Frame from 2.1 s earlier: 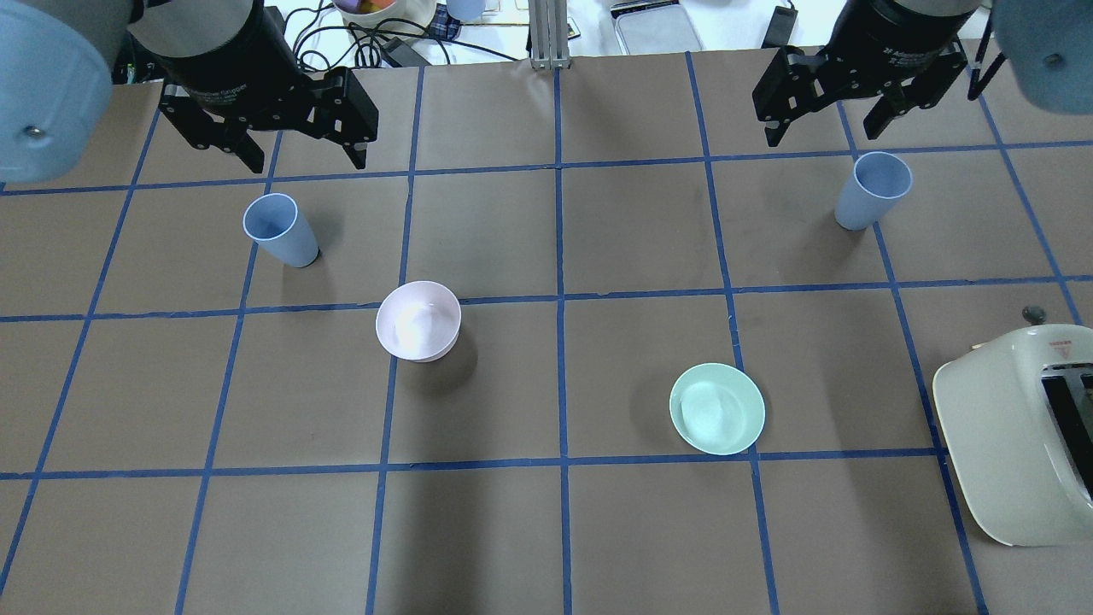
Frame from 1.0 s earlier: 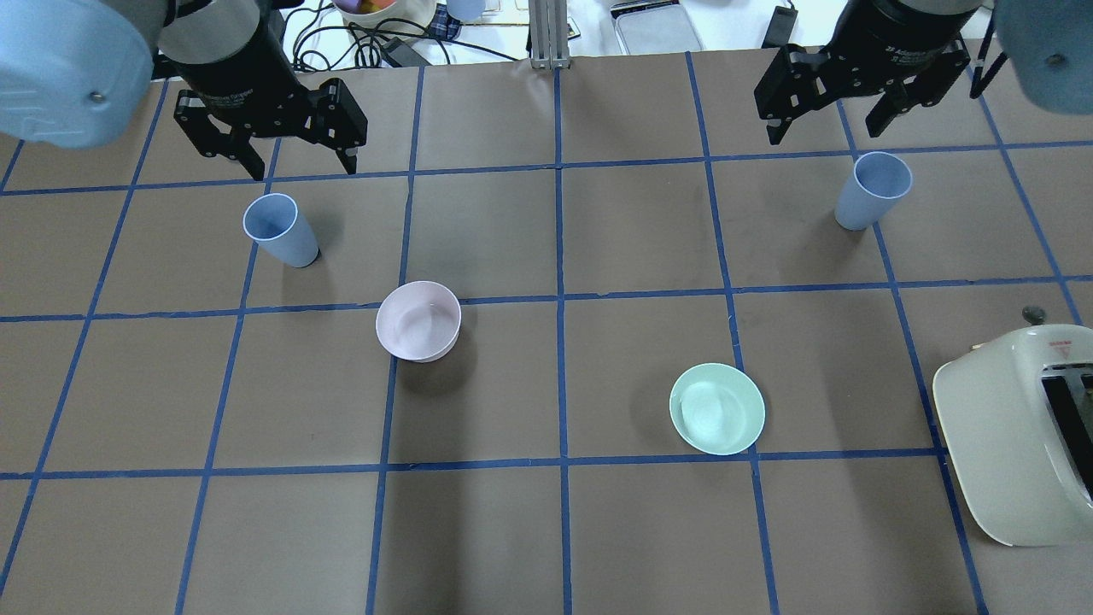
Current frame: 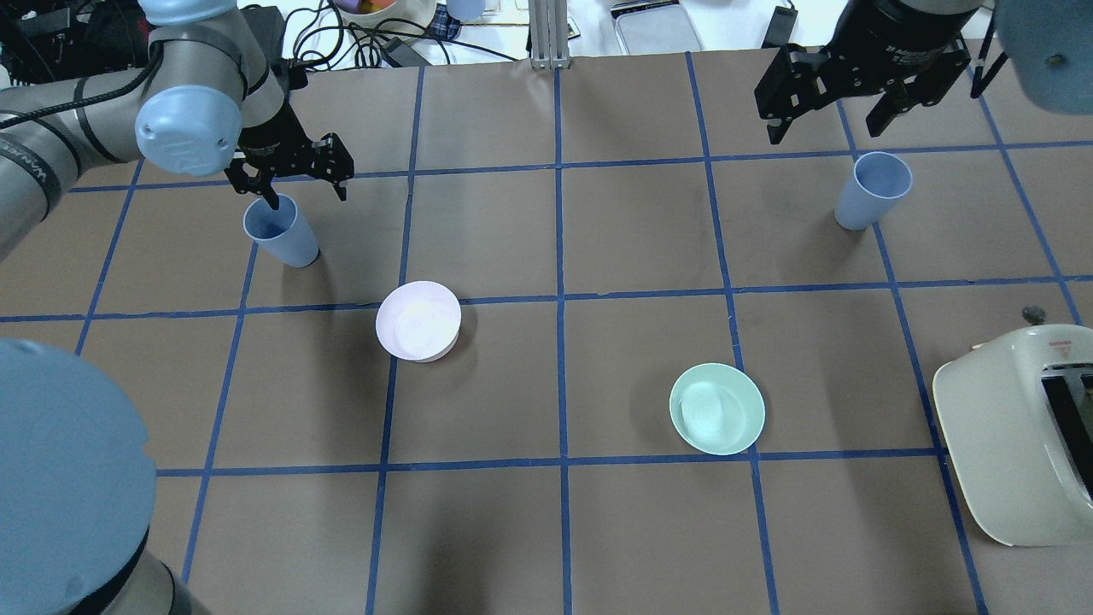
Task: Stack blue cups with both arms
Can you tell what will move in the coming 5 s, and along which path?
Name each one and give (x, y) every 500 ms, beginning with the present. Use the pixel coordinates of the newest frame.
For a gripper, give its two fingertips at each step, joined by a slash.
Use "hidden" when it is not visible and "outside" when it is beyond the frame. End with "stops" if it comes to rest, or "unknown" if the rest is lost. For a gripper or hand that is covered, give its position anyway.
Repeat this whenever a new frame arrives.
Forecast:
blue cup: (280, 231) (285, 237) (366, 218) (457, 196) (512, 220) (552, 238) (561, 234) stops
robot's left gripper: (276, 215)/(334, 207) (300, 225)/(316, 222) (330, 185)/(333, 185) (474, 174)/(477, 173) (557, 218)/(560, 217) (575, 224)/(577, 223) (558, 220)/(587, 212) (439, 172)/(515, 164) (330, 138)/(420, 127) (298, 170)/(387, 158) (287, 172)/(377, 164)
robot's right gripper: (776, 136)/(867, 129) (778, 136)/(869, 129) (777, 138)/(868, 131) (783, 139)/(873, 133) (786, 138)/(876, 132) (786, 137)/(877, 132) (786, 138)/(877, 132) (789, 137)/(879, 131) (850, 124)/(938, 123) (890, 111)/(963, 110) (901, 135)/(966, 133)

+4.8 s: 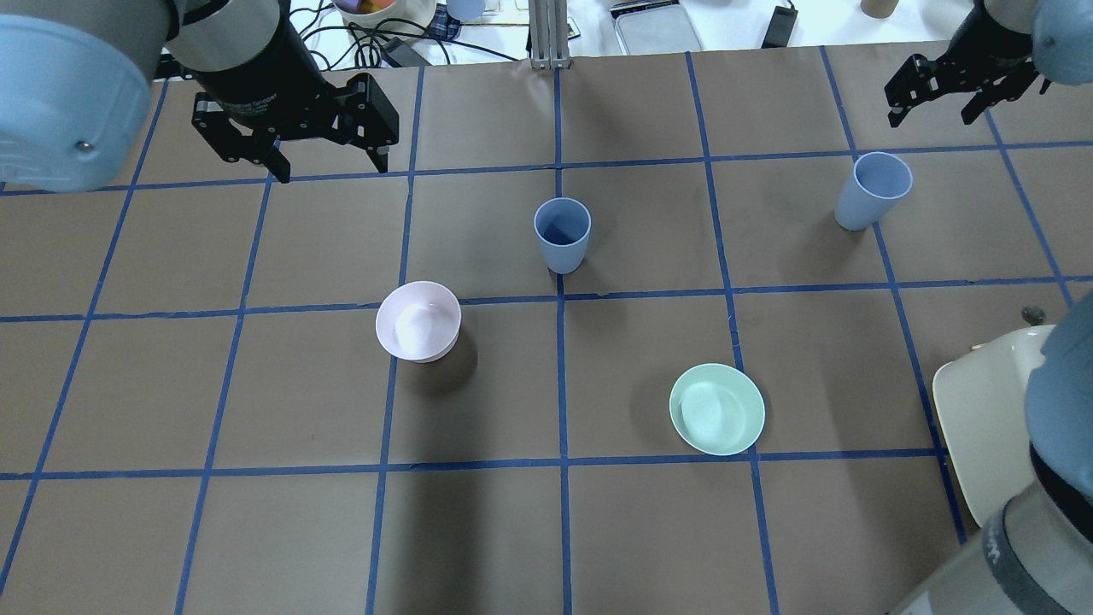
blue cup: (873, 190) (873, 190) (873, 190) (873, 190) (813, 169) (724, 139) (585, 163) (550, 185) (554, 190) (558, 193) (562, 209)
robot's right gripper: (900, 128)/(967, 125) (891, 156)/(953, 155) (881, 179)/(938, 179) (891, 184)/(904, 185) (886, 156)/(889, 156) (754, 134)/(757, 134) (612, 160)/(615, 160) (579, 182)/(583, 183) (581, 187)/(584, 187) (586, 189)/(590, 189) (584, 198)/(596, 198)

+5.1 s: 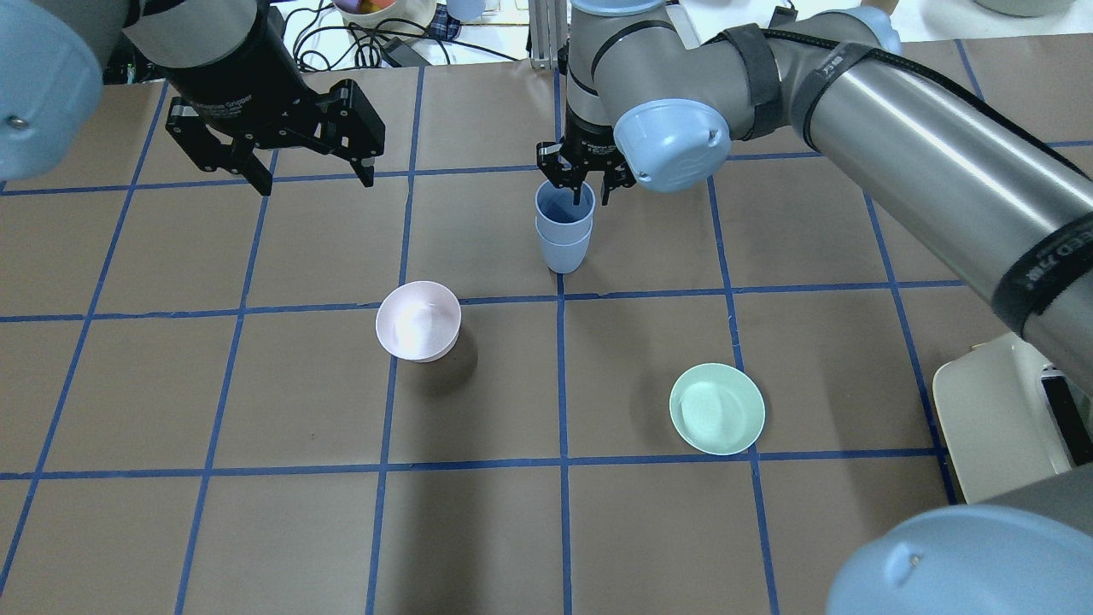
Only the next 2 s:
robot's right gripper: (582, 197)/(602, 197) (622, 135)/(691, 139) (770, 84)/(854, 76) (794, 105)/(884, 93) (776, 100)/(863, 94)

